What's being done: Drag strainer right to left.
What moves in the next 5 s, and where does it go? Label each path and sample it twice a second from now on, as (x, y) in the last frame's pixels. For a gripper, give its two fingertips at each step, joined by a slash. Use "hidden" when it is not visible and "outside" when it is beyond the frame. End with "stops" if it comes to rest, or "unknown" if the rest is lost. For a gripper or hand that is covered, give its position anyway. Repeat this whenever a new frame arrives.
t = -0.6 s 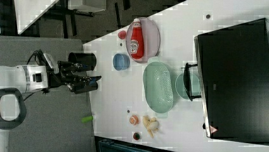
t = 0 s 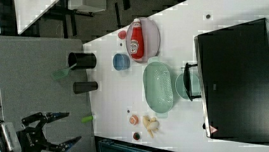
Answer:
green oval strainer: (158, 87) (158, 87) (158, 87) (158, 87) (157, 89) (153, 90) (148, 91) (139, 90) (131, 89) (124, 89) (120, 90)
black robot gripper: (69, 113)/(81, 137) (99, 102)/(108, 124) (128, 91)/(135, 110) (154, 82)/(159, 99) (159, 86)/(162, 102) (156, 87)/(158, 102) (148, 87)/(150, 102) (138, 87)/(140, 101) (131, 86)/(132, 100) (124, 85)/(125, 99) (120, 85)/(121, 99)

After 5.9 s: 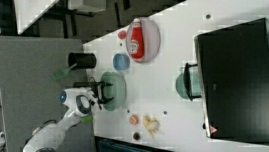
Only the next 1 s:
black robot gripper: (113, 85)/(114, 98) (95, 81)/(96, 96) (84, 79)/(86, 95)

